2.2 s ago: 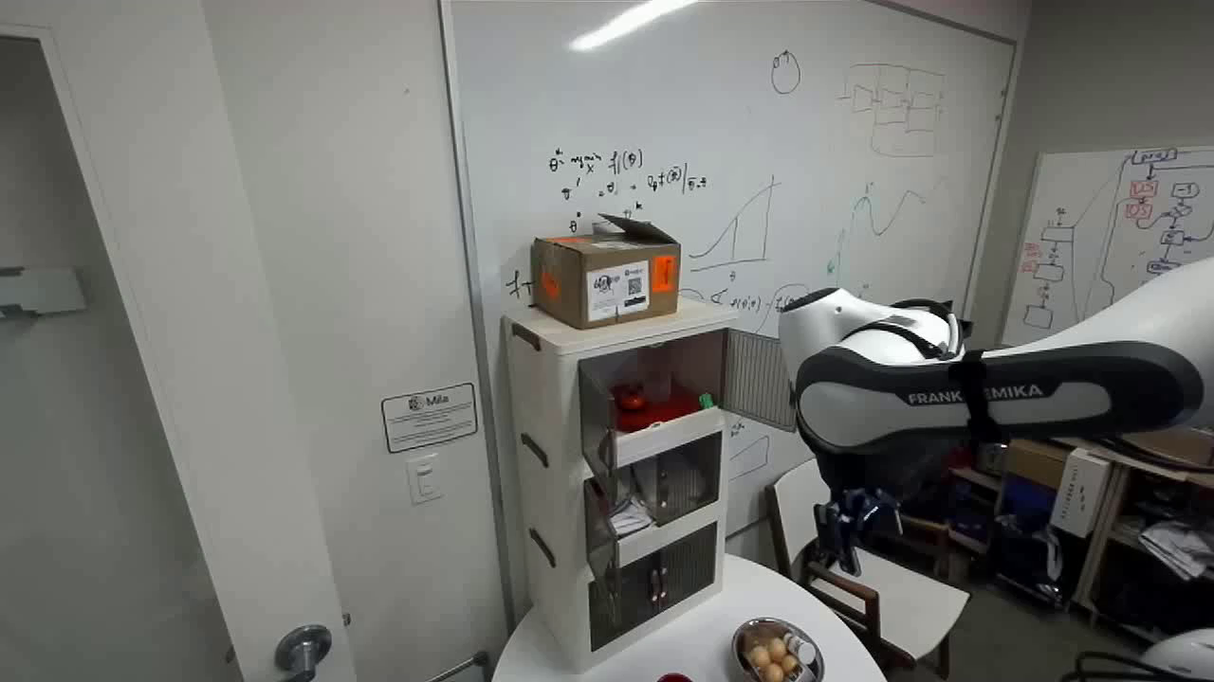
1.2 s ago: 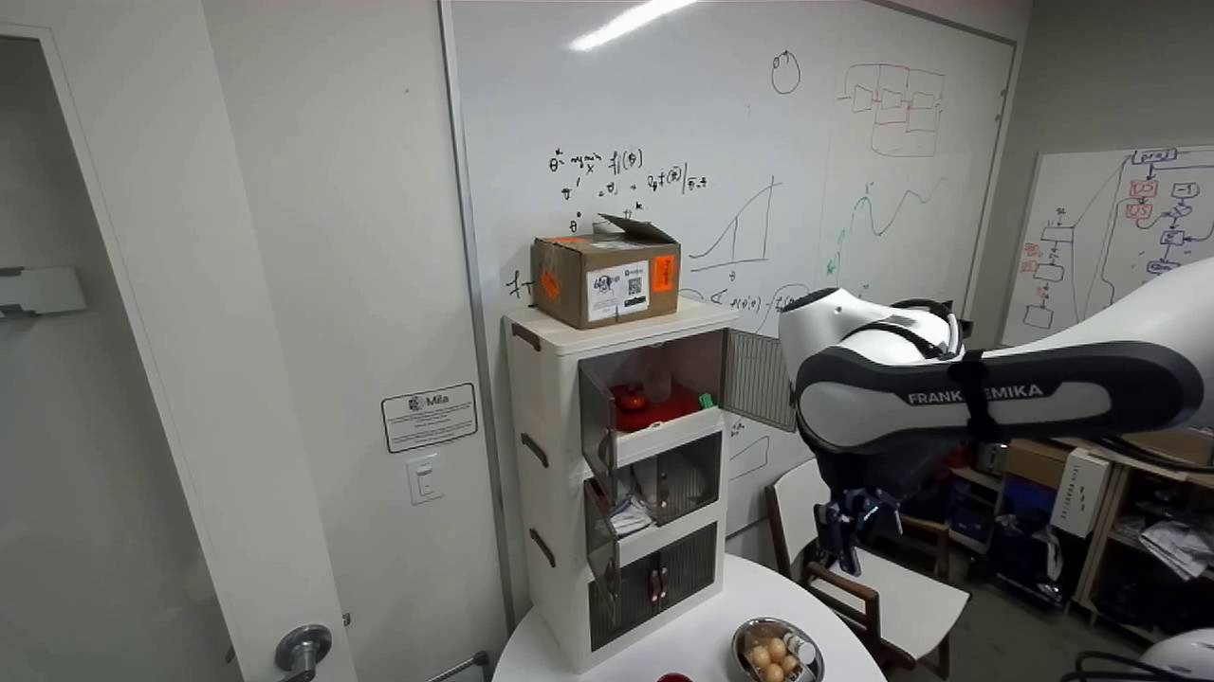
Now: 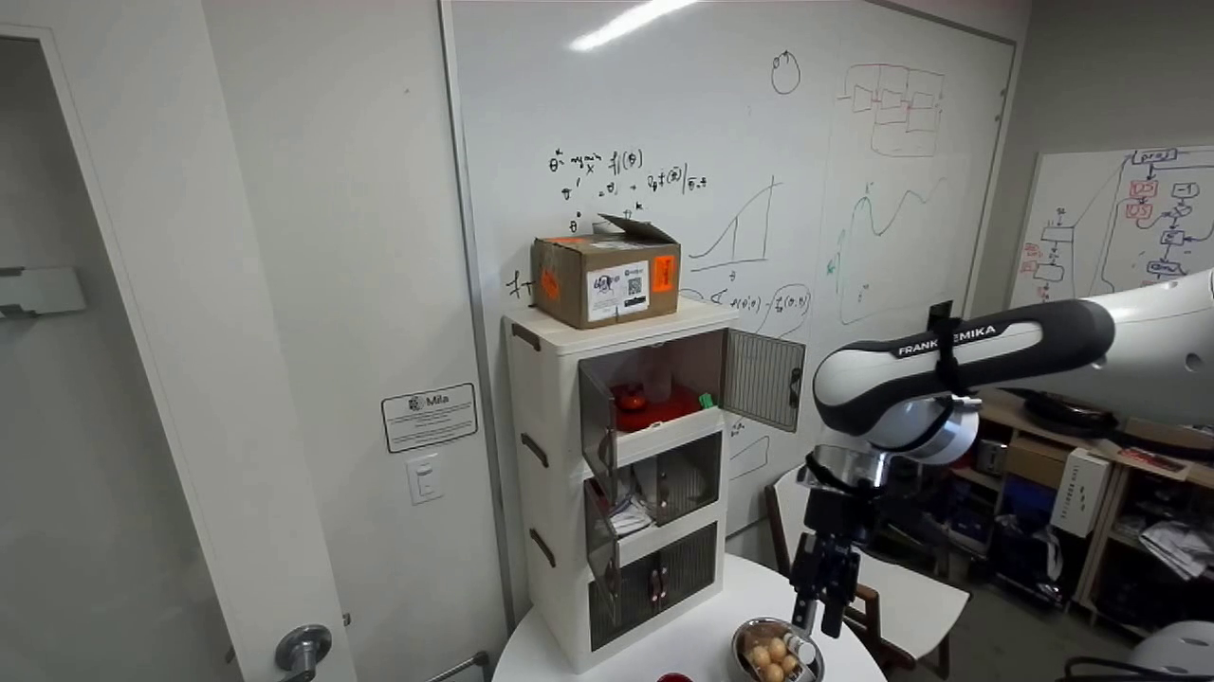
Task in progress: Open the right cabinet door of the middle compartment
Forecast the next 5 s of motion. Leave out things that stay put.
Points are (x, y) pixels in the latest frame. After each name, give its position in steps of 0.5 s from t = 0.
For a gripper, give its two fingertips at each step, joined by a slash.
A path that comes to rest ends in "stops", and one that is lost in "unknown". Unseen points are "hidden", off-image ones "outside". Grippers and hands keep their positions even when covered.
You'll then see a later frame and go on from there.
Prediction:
gripper: (830, 634)/(802, 634) (833, 638)/(815, 613) (842, 651)/(844, 618) (848, 663)/(860, 626) (799, 637)/(819, 605) (757, 594)/(777, 578) (731, 540)/(745, 542) (715, 516)/(720, 529) (707, 510)/(708, 523) (712, 527)/(714, 540) (704, 512)/(704, 527)

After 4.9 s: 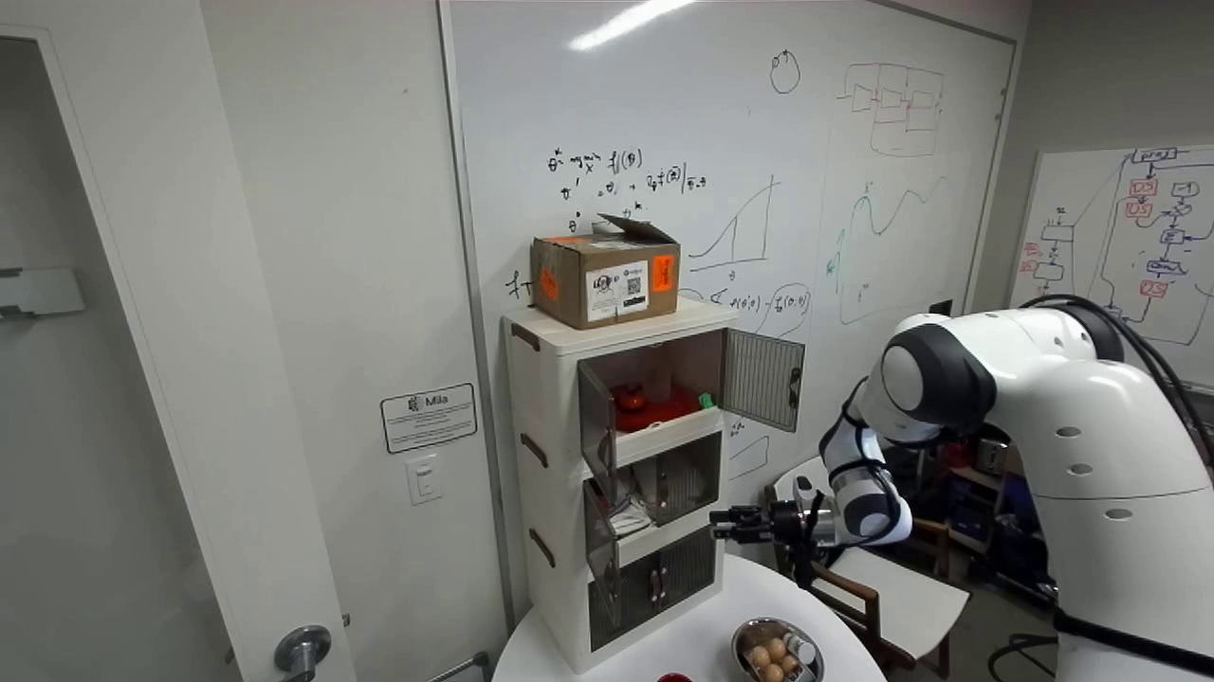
gripper: (709, 521)/(711, 535) (682, 510)/(680, 528) (670, 509)/(665, 529) (675, 492)/(668, 511) (673, 495)/(666, 515) (667, 496)/(660, 517) (662, 494)/(656, 516) (663, 493)/(656, 515) (670, 486)/(661, 507) (664, 487)/(656, 509) (659, 497)/(652, 516)

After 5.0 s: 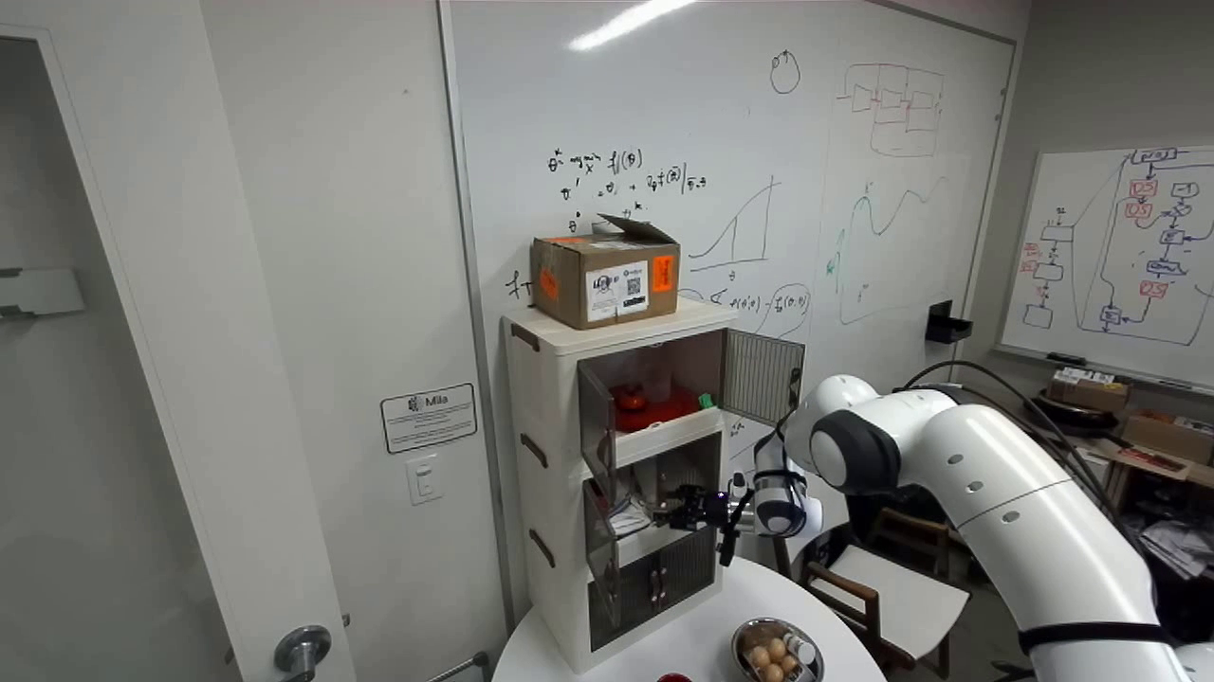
gripper: (659, 497)/(652, 516) (660, 497)/(655, 508) (663, 498)/(657, 513) (672, 503)/(671, 507) (682, 508)/(681, 509) (703, 496)/(698, 507) (716, 492)/(707, 499) (730, 498)/(714, 499) (738, 535)/(721, 529) (740, 543)/(718, 535) (723, 515)/(695, 512)

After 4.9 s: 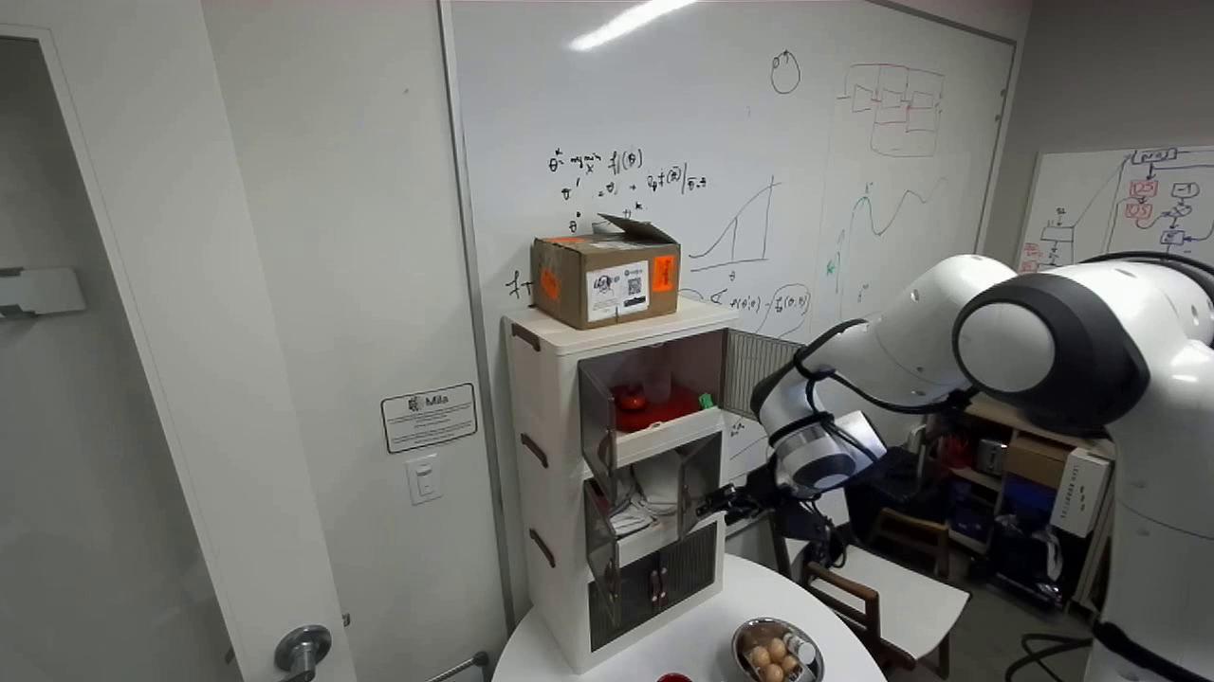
smoky translucent cabinet door: (700, 487) (700, 487) (700, 487) (700, 487) (700, 487) (702, 488) (712, 492) (729, 491) stops
gripper: (725, 521)/(698, 517) (721, 474)/(687, 473) (718, 476)/(683, 472) (697, 451)/(664, 440) (717, 457)/(682, 448) (718, 461)/(683, 453) (740, 467)/(704, 461) (761, 457)/(727, 458) (804, 456)/(772, 463) (796, 445)/(766, 446) (787, 432)/(761, 428)

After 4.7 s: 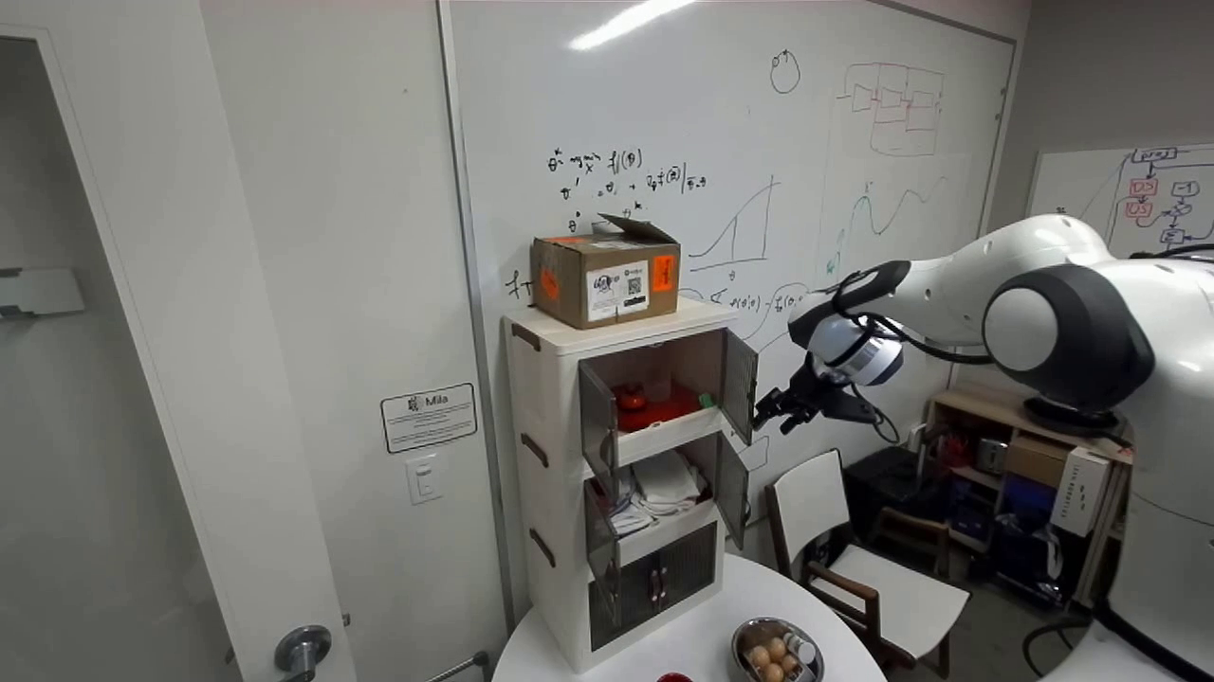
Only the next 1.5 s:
gripper: (783, 432)/(755, 429) (797, 444)/(773, 441) (795, 512)/(777, 513) (772, 566)/(753, 584)

